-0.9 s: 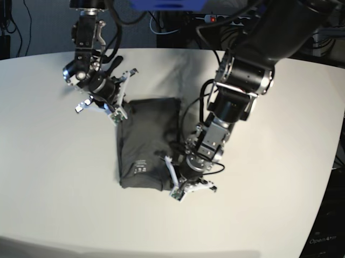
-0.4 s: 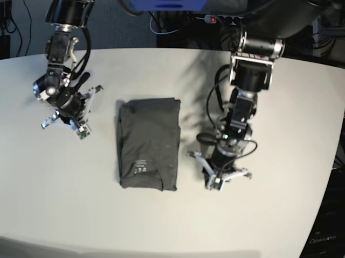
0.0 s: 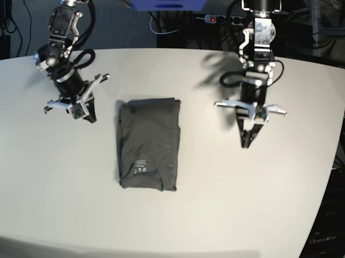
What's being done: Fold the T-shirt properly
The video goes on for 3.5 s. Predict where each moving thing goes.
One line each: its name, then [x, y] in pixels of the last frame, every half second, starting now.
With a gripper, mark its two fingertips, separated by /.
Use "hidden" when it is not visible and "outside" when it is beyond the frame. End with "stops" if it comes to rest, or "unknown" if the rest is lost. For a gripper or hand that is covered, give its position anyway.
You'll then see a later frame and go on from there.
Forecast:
robot's left gripper: [244, 148]/[242, 148] [264, 74]/[262, 74] [258, 30]/[256, 29] outside [245, 24]/[243, 24] [231, 1]/[230, 1] [218, 1]/[217, 1] [215, 6]/[214, 6]
robot's right gripper: [91, 122]/[90, 123] [58, 85]/[58, 85] [36, 14]/[36, 14] outside [78, 1]/[78, 1] outside [111, 5]/[111, 5] [116, 2]/[116, 2]

